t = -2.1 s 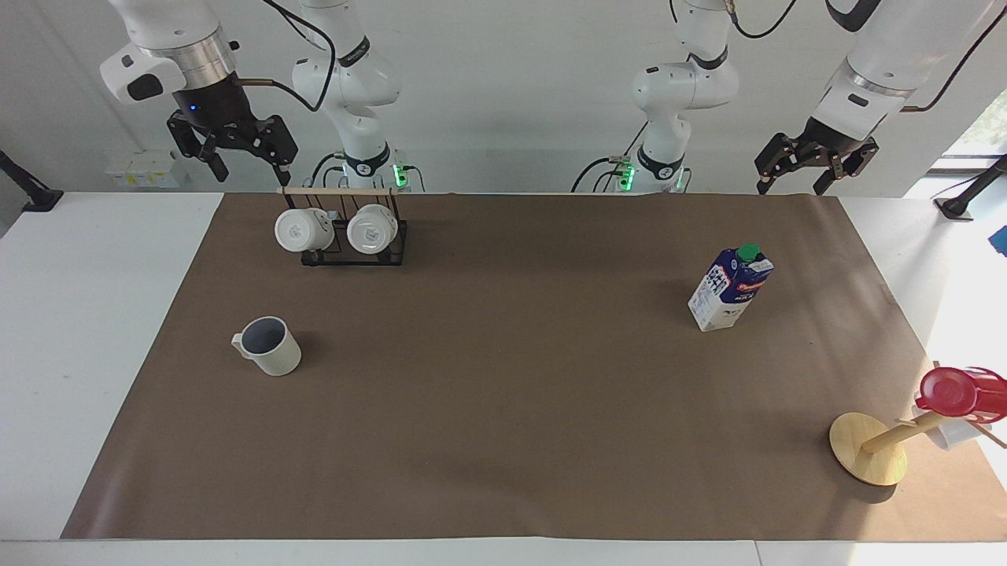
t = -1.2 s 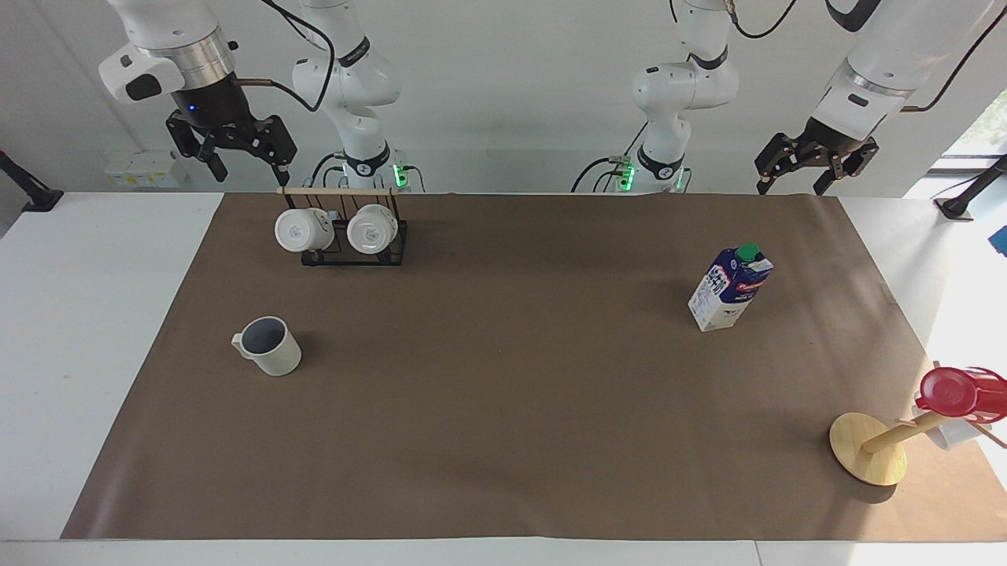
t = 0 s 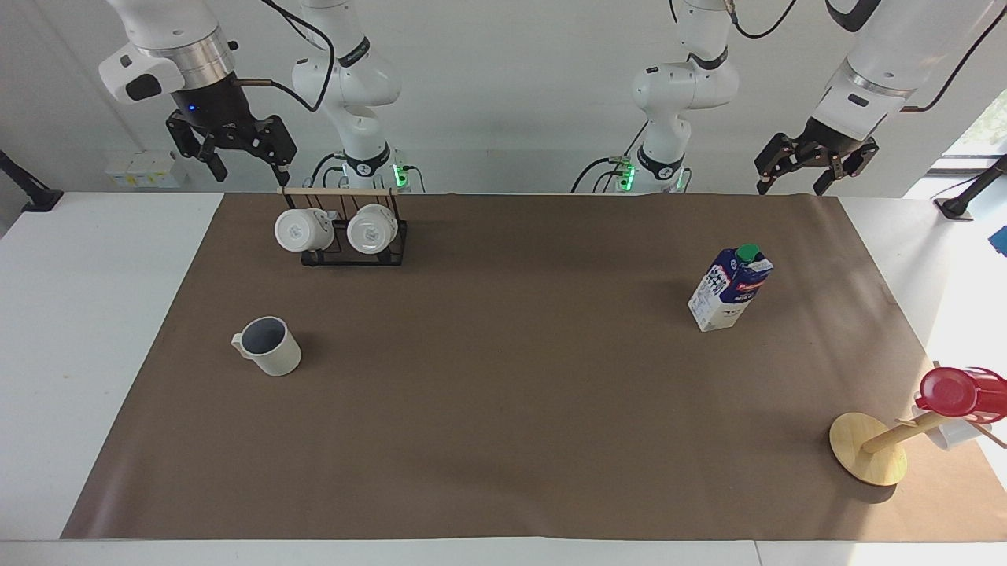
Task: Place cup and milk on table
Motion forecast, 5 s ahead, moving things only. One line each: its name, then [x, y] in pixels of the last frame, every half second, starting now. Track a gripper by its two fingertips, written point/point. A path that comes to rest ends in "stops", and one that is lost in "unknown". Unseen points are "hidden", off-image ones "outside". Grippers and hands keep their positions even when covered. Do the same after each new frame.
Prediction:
robot's right gripper: [225, 177]/[282, 182] [225, 177]/[282, 182] [225, 177]/[282, 182] [225, 177]/[282, 182] [224, 177]/[282, 182] [225, 178]/[283, 182] [224, 179]/[282, 183] [224, 179]/[282, 183] [222, 189]/[281, 194] [220, 237]/[277, 242] [229, 277]/[281, 283]

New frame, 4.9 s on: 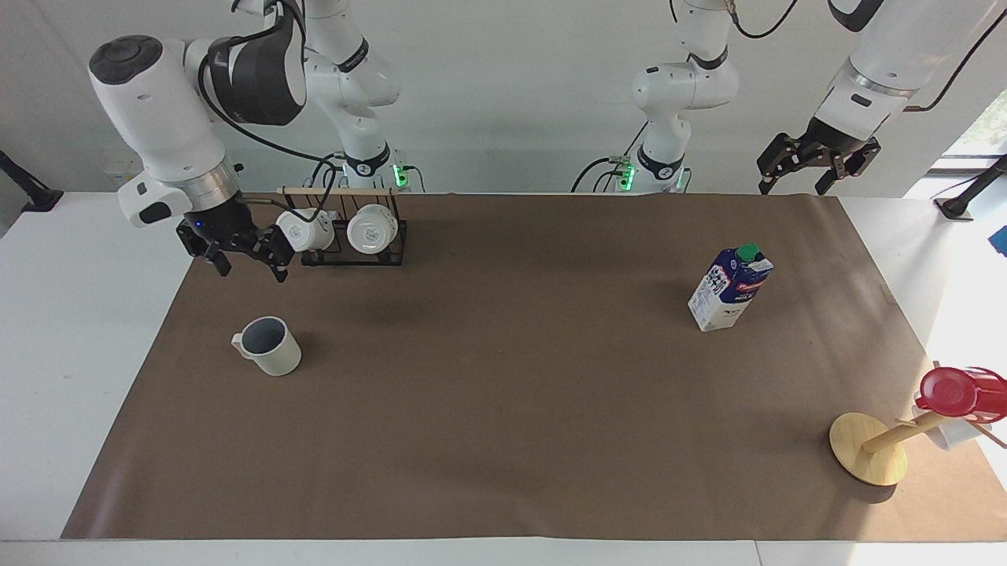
white mug with dark interior: [269, 346] [269, 346] [269, 346] [269, 346] [269, 346] [269, 346] [269, 346] [272, 346] [311, 347] [396, 332] [468, 312]
robot's left gripper: [767, 188]/[819, 188] [767, 188]/[819, 188] [767, 188]/[819, 188] [765, 188]/[818, 188] [765, 189]/[818, 189] [754, 203]/[805, 203] [742, 227]/[790, 226] [734, 240]/[780, 239] [728, 257]/[773, 256] [725, 266]/[770, 265] [728, 268]/[767, 267]
robot's right gripper: [228, 272]/[281, 278] [230, 296]/[278, 304] [236, 304]/[281, 313] [251, 314]/[295, 321] [269, 328]/[315, 332] [266, 332]/[310, 337] [274, 341]/[309, 345] [292, 347]/[294, 347] [338, 347]/[341, 347] [423, 329]/[425, 329] [492, 311]/[494, 311]

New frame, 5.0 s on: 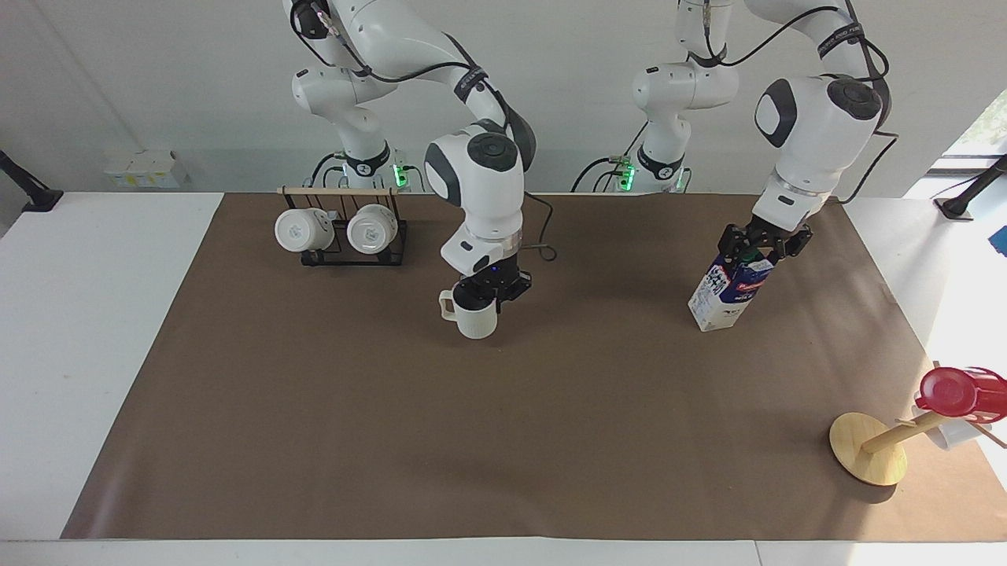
white mug with dark interior: [472, 311] [496, 300] [506, 297] stops
blue and white milk carton: [728, 289] [729, 289] [730, 289] [733, 287] [725, 278] [689, 272] [645, 262] [609, 266] [591, 280] [585, 286] [584, 286]
robot's left gripper: [729, 268]/[766, 267] [731, 270]/[763, 269] [733, 271]/[759, 270] [737, 270]/[762, 269] [734, 257]/[760, 255] [699, 250]/[724, 248] [646, 239]/[671, 237] [609, 237]/[635, 236] [588, 258]/[613, 257] [579, 268]/[603, 266] [573, 266]/[605, 264]
robot's right gripper: [494, 311]/[496, 311] [517, 302]/[519, 302] [526, 300]/[528, 300] [524, 301]/[526, 301] [517, 297]/[536, 297] [457, 275]/[504, 281] [344, 247]/[395, 255] [264, 210]/[320, 216] [246, 183]/[302, 190] stops

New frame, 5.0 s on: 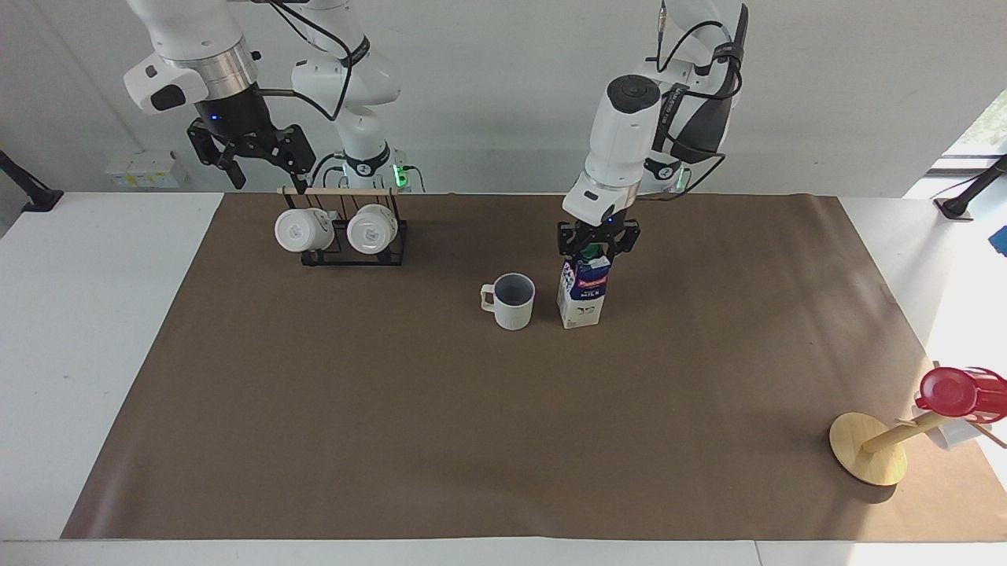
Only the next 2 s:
robot's left gripper: [575, 266]/[604, 265] [568, 262]/[613, 260] [596, 239]/[645, 237] [677, 225]/[730, 224] [734, 206]/[788, 207]

